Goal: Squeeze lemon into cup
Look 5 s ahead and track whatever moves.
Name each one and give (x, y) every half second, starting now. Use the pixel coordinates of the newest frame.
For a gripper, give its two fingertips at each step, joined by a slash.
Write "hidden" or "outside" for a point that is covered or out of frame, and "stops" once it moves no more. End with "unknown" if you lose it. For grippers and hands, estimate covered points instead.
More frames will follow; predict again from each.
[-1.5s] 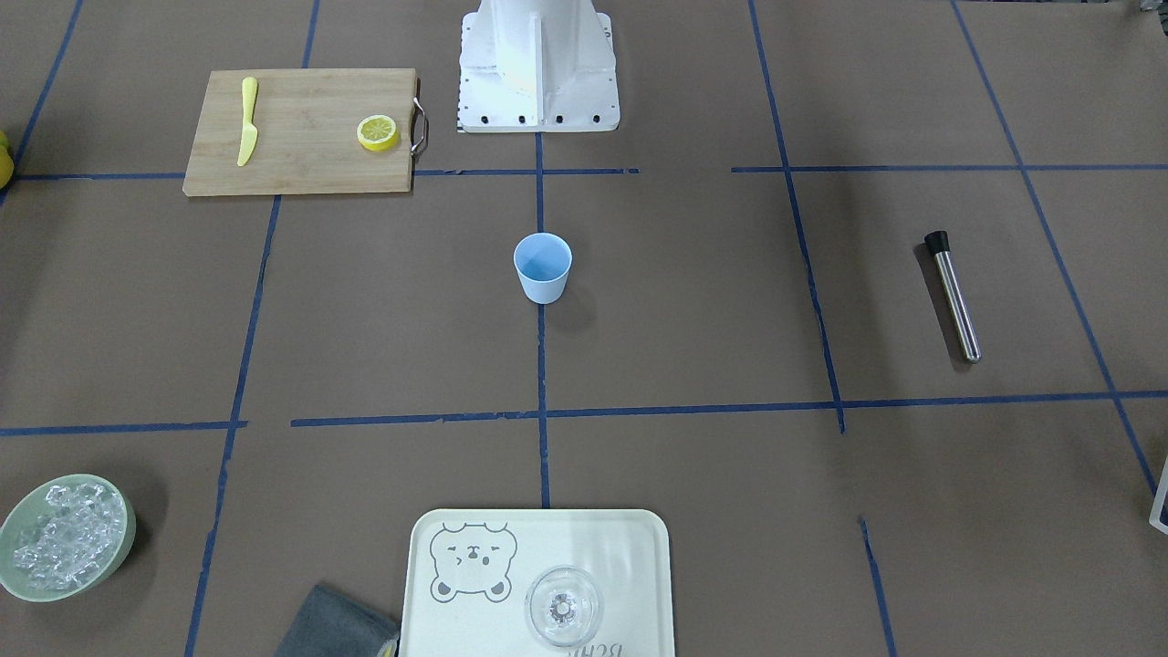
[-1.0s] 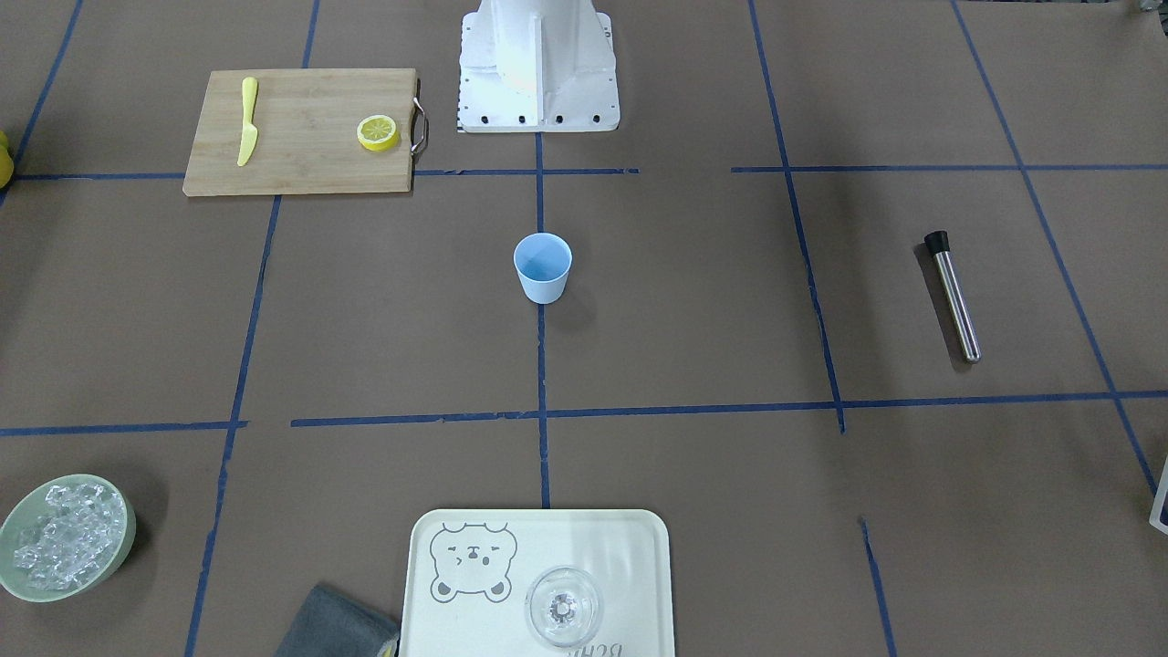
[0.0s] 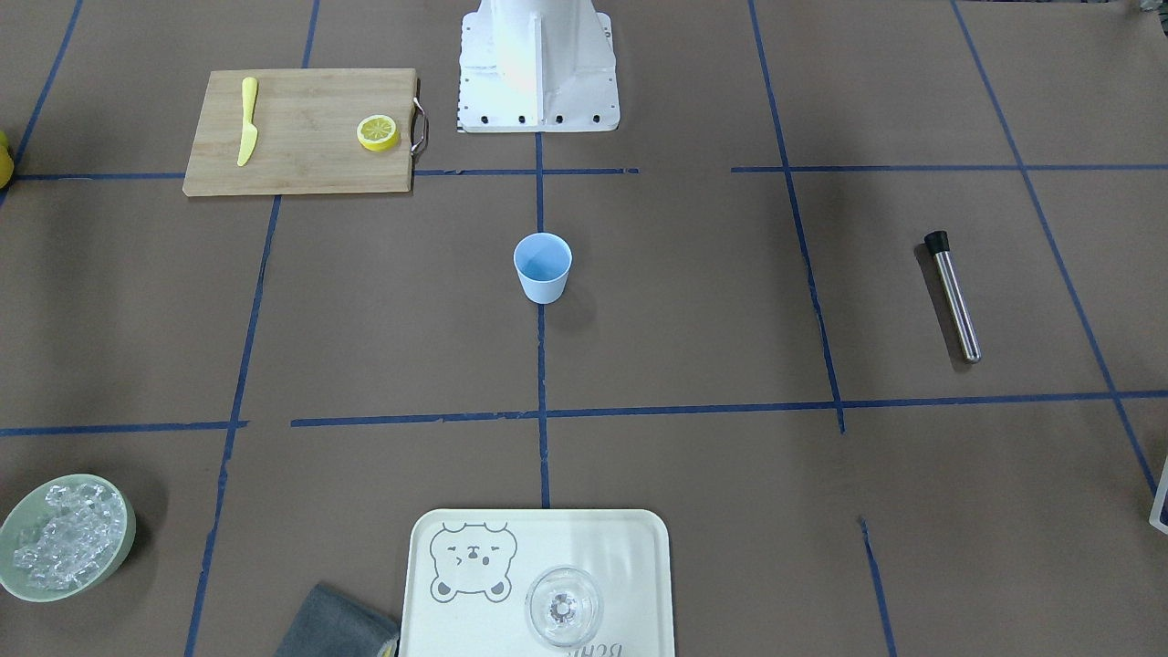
robot's right gripper: outside (126, 242)/(52, 243) (303, 186)/(237, 184) (376, 139)/(317, 137) (400, 114)/(345, 113) (399, 121)/(344, 120) (399, 124)/(345, 123) (398, 129)/(344, 128) (403, 132)/(348, 131) stops

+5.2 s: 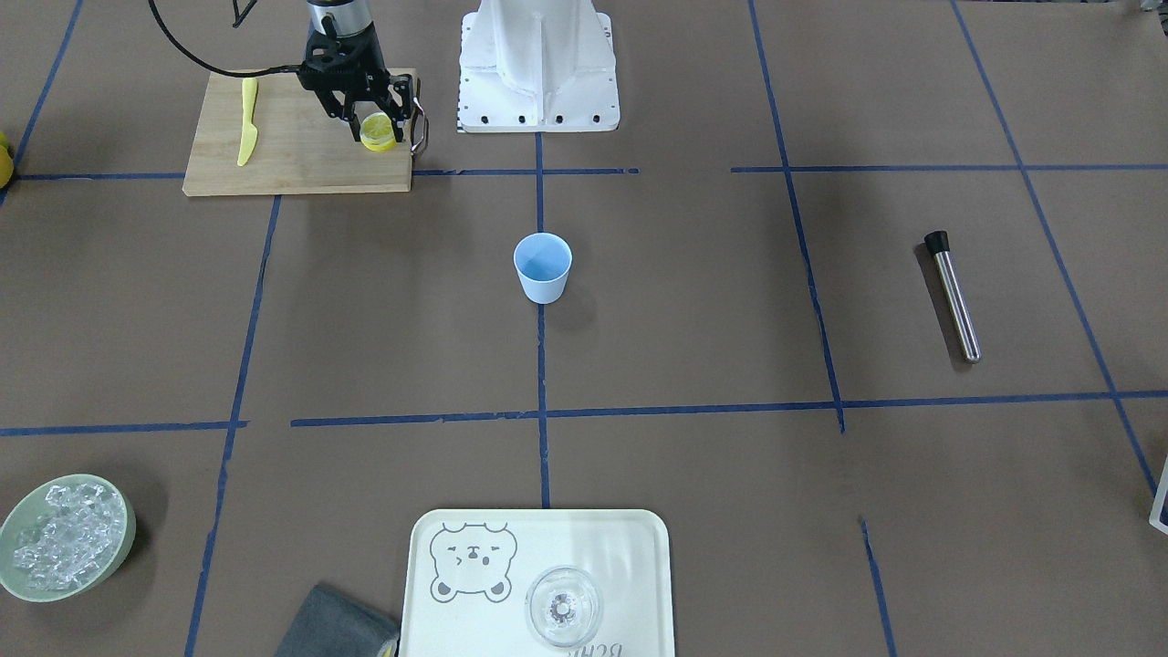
lemon slice: (378, 130) (378, 129) (378, 127) (377, 121) (379, 117) (410, 141) (441, 164) (472, 187) (500, 214) (529, 241) (542, 260)
lemon slice: (378, 135) (382, 138) (385, 141) (379, 142) (373, 145) (366, 155) (358, 164) (350, 173) stops
robot's right gripper: (399, 140)/(360, 139) (396, 140)/(363, 139) (389, 137)/(371, 137) (390, 130)/(371, 130) (394, 123)/(367, 123) (396, 124)/(368, 124) (446, 146)/(416, 146) (511, 221)/(478, 220) (560, 275)/(526, 272) (562, 264)/(529, 260) (557, 261)/(521, 255)

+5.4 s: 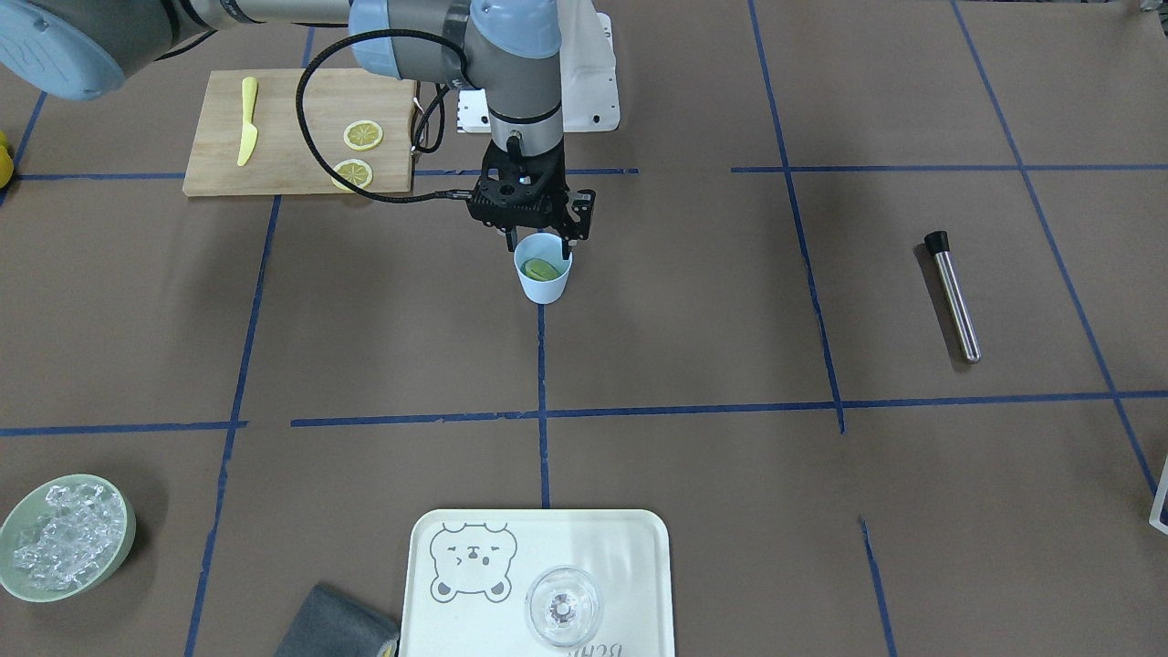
steel muddler with black tip: (953, 296) (953, 296) (953, 296) (953, 296) (953, 296) (953, 296) (953, 296) (953, 296) (956, 300) (971, 323) (943, 327)
robot's left gripper: outside outside (1142, 283)/(1073, 273) (1045, 289)/(983, 285) (996, 300)/(938, 302) (992, 316)/(937, 317) (988, 326)/(932, 326) (972, 329)/(941, 329) (964, 328)/(947, 328) (975, 348)/(955, 346) (1009, 366)/(982, 365)
robot's right gripper: (563, 257)/(516, 250) (565, 249)/(501, 241) (453, 241)/(383, 239) (302, 281)/(222, 281) (98, 290)/(9, 302) (14, 296)/outside (9, 301)/outside (8, 301)/outside (7, 300)/outside outside outside

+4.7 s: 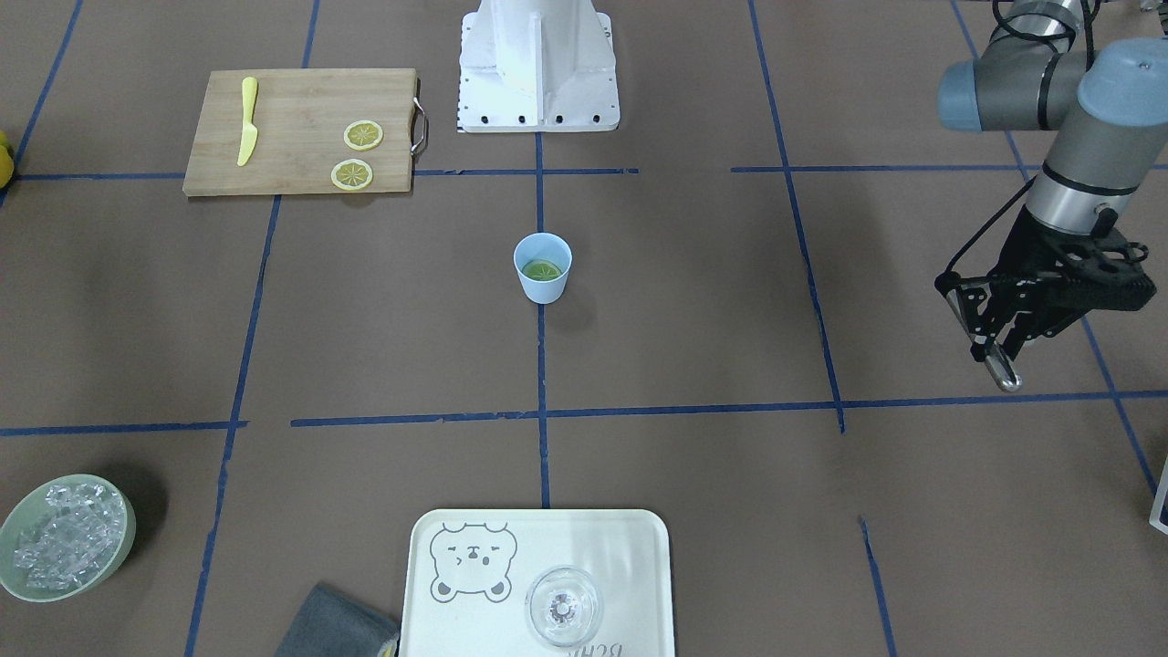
steel muddler with black tip: (978, 334) (912, 321) (846, 308) (780, 295) (713, 270) (646, 244) (580, 219) (557, 223) (549, 226) (544, 228) (538, 230)
robot's left gripper: (998, 363)/(975, 362) (983, 353)/(955, 352) (869, 319)/(841, 317) (809, 309)/(780, 306) (730, 290)/(702, 281) (665, 237)/(639, 229) (591, 207)/(566, 199) (570, 218)/(546, 212) (552, 210)/(528, 204) (545, 210)/(523, 203) (546, 224)/(524, 217)

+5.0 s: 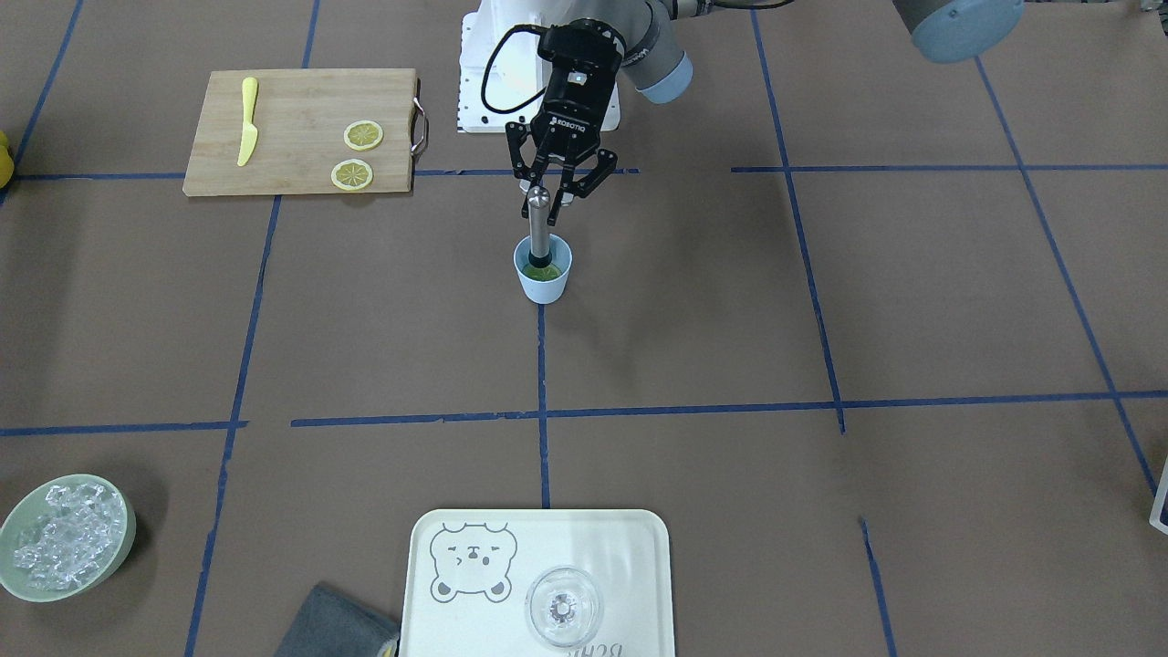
steel muddler with black tip: (538, 230) (539, 232) (540, 234) (538, 210) (546, 162) (575, 123) (657, 135) (740, 149) (802, 181) (865, 212) (927, 244)
robot's left gripper: (546, 224)/(524, 217) (549, 232)/(527, 226) (549, 235)/(527, 229) (544, 210)/(521, 203) (552, 129)/(526, 119) (584, 108)/(561, 95) (626, 103)/(608, 84) (750, 154)/(735, 133) (860, 212)/(844, 196) (926, 258)/(907, 248) (940, 271)/(921, 267)

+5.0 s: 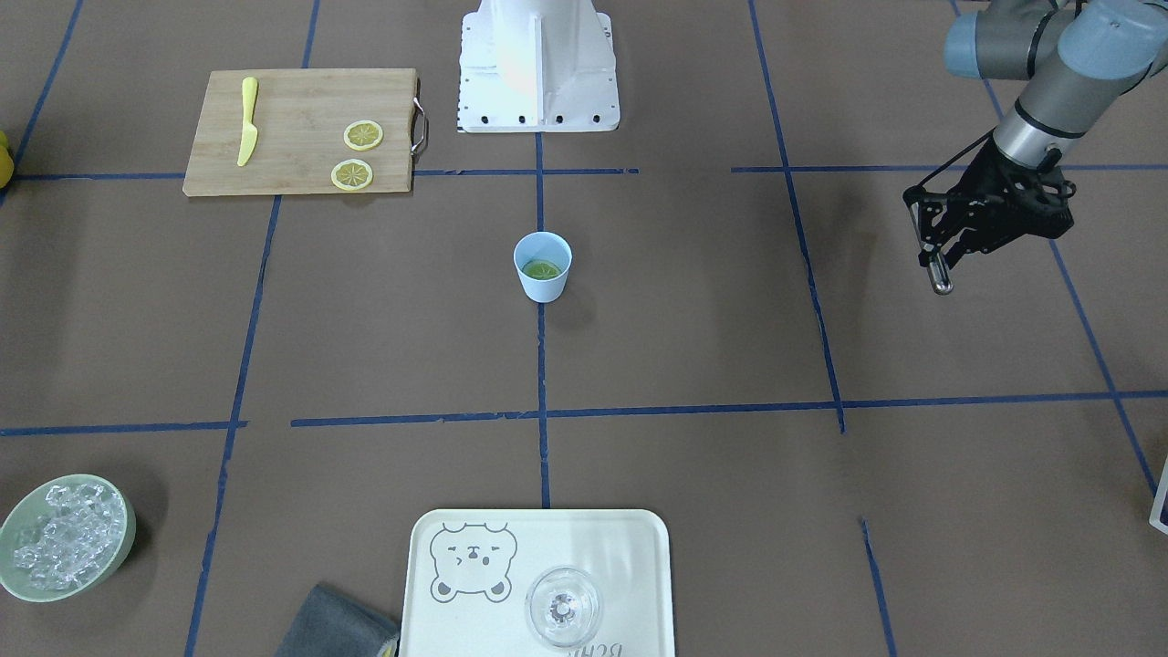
steel muddler with black tip: (929, 245) (923, 261) (917, 277) (913, 285) stops
robot's left gripper: (939, 271)/(920, 267) (928, 304)/(910, 305) (930, 315)/(913, 317) (931, 317)/(912, 317) (954, 313)/(897, 315) (966, 316)/(903, 314) (1110, 332)/(1033, 325) outside/(1135, 306) outside outside outside

